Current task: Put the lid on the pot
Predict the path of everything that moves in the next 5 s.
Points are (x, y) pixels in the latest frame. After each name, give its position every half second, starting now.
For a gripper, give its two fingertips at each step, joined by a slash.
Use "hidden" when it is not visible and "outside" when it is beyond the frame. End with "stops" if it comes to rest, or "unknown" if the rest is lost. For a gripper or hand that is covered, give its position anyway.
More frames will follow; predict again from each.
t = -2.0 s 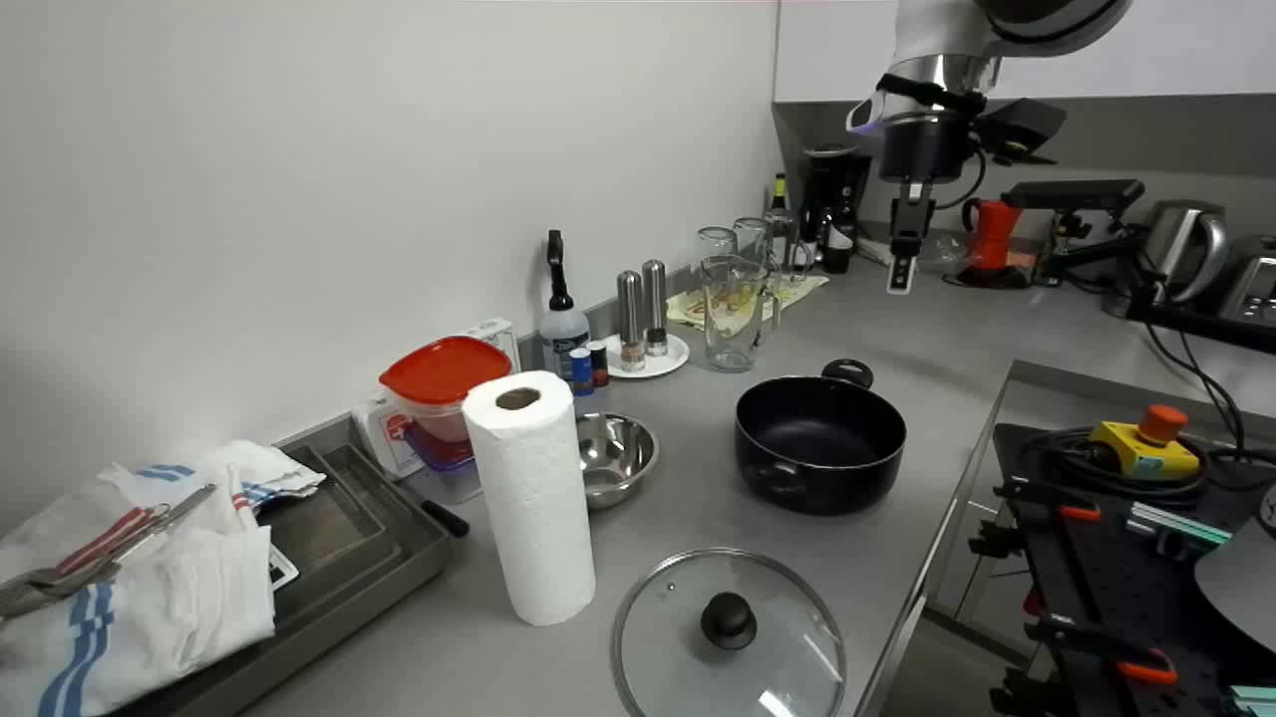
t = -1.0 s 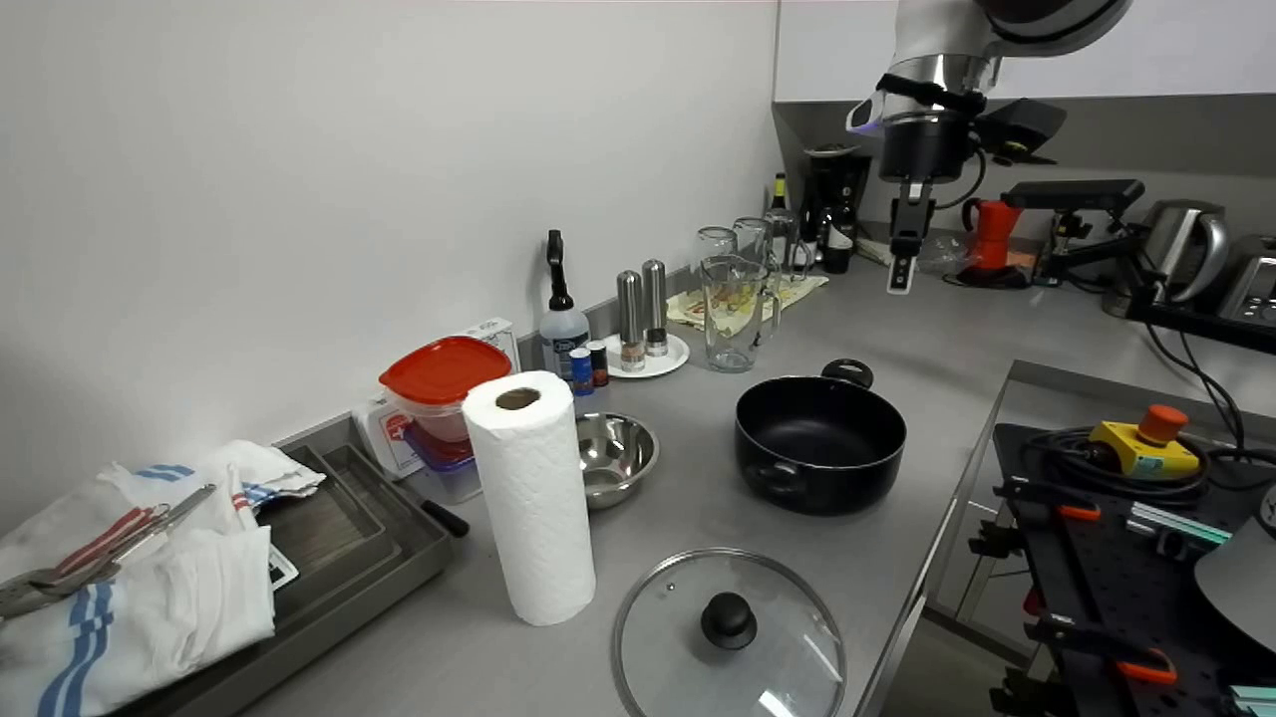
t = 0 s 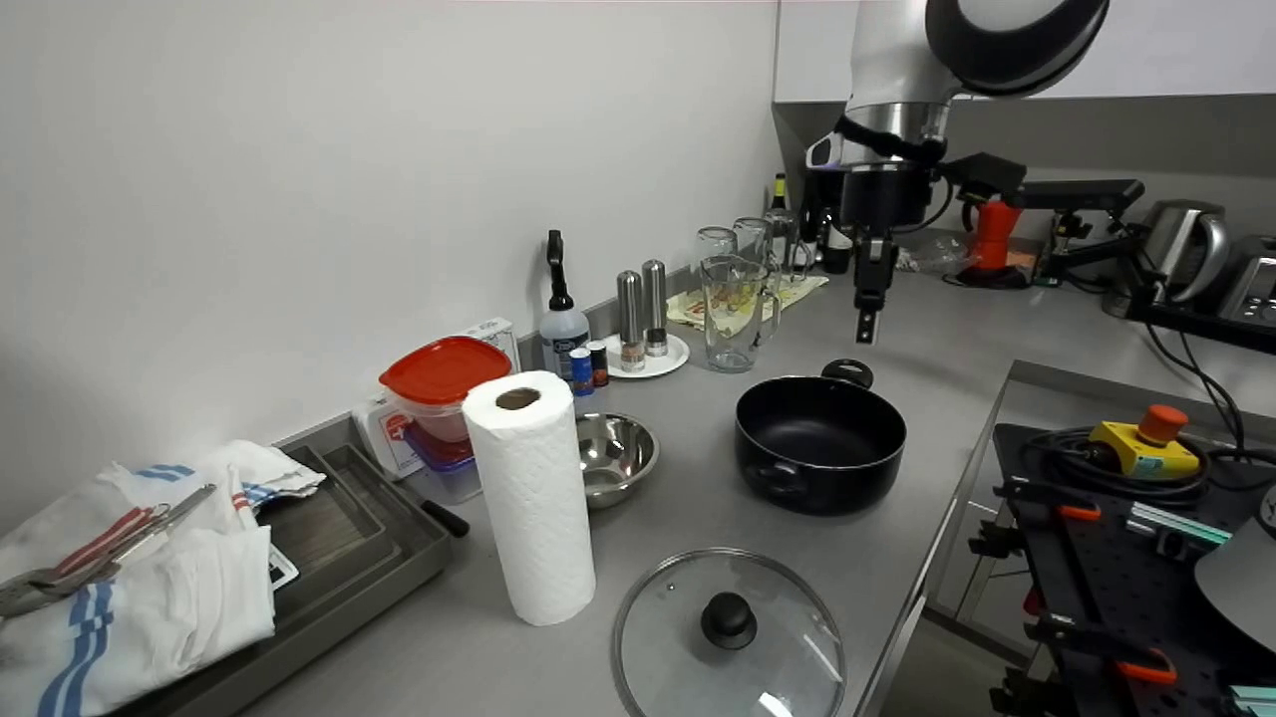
glass lid with black knob: (728, 641) (728, 641) (728, 641) (728, 641) (728, 641) (728, 641) (728, 635) (730, 634) (741, 625) stops
gripper: (865, 327)/(862, 345) (813, 389)/(802, 424) (787, 455)/(772, 503) (757, 496)/(739, 555) (730, 547)/(708, 613) (732, 573)/(712, 639) (720, 587)/(709, 625) (721, 587)/(709, 624) (732, 575)/(720, 612) (733, 566)/(722, 604) (735, 564)/(725, 604)

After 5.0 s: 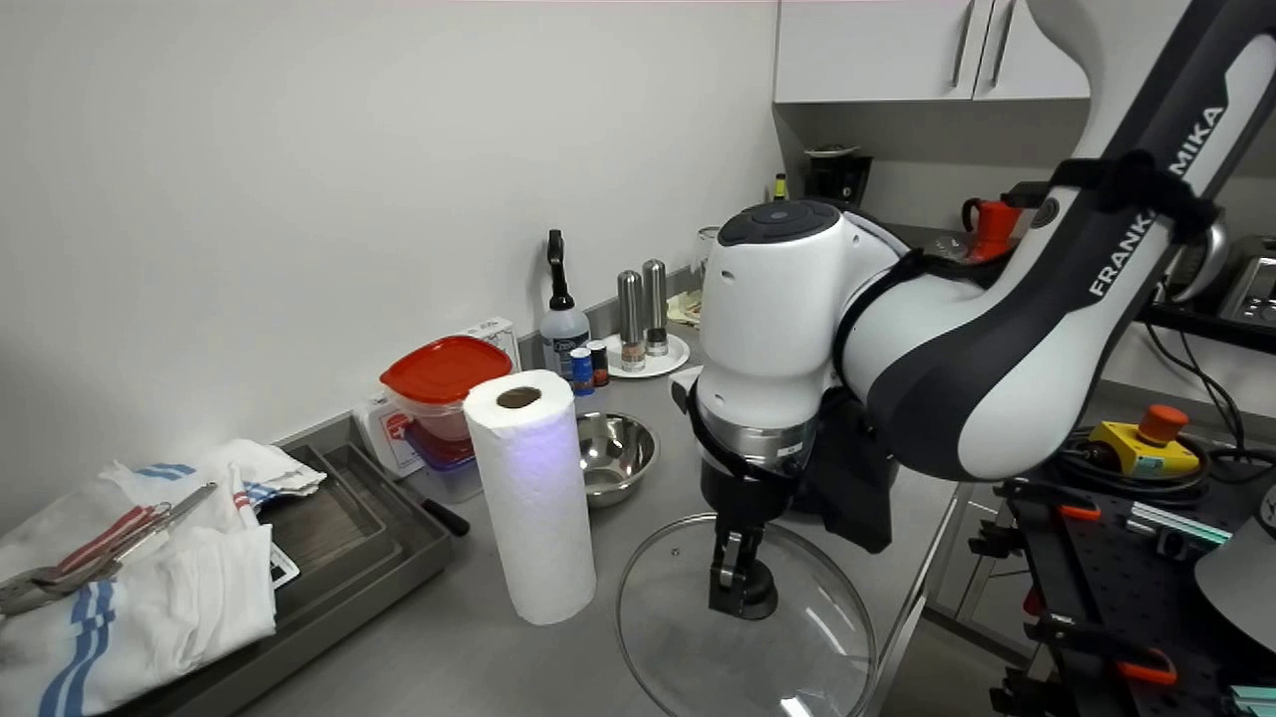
glass lid with black knob: (746, 619) (738, 575) (737, 507) (752, 457) (769, 430) (781, 412) (791, 407) (802, 407) (808, 411) stops
gripper: (735, 564)/(725, 604) (732, 519)/(720, 554) (733, 456)/(715, 482) (753, 417)/(732, 437) (772, 393)/(749, 409) (785, 378)/(761, 391) (798, 375)/(772, 385) (811, 374)/(784, 382) (816, 381)/(789, 389) (820, 382)/(793, 389) (826, 385)/(799, 392)

